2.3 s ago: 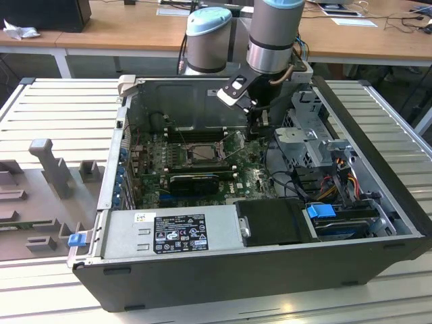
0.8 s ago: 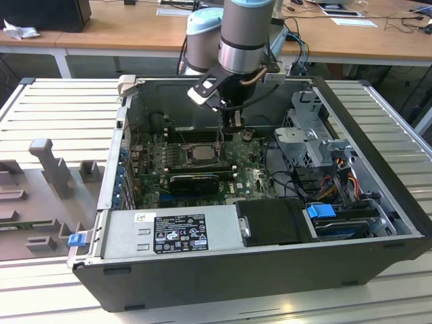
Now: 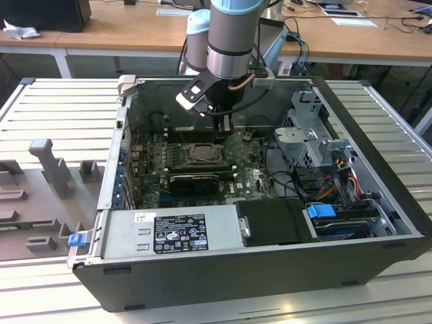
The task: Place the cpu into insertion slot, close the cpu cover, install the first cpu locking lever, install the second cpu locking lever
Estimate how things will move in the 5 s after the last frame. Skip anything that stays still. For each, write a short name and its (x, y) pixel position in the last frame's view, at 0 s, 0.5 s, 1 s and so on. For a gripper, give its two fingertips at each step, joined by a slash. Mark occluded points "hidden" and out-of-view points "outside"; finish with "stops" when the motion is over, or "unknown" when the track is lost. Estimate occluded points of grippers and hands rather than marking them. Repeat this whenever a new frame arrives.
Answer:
gripper: (218, 143)/(218, 143) (214, 145)/(214, 145) (210, 145)/(210, 145) (207, 145)/(207, 145) (206, 145)/(206, 145) (206, 144)/(206, 144) (206, 143)/(206, 143) (206, 142)/(206, 142) stops

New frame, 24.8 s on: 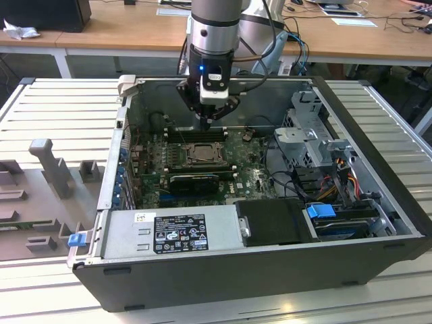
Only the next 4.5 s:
gripper: (205, 130)/(205, 130) (205, 131)/(205, 130) (205, 131)/(205, 131) (205, 131)/(205, 131) (206, 131)/(206, 131) (209, 131)/(209, 131) (208, 133)/(208, 133) (194, 135)/(194, 135) (185, 135)/(185, 135) (173, 134)/(172, 134)

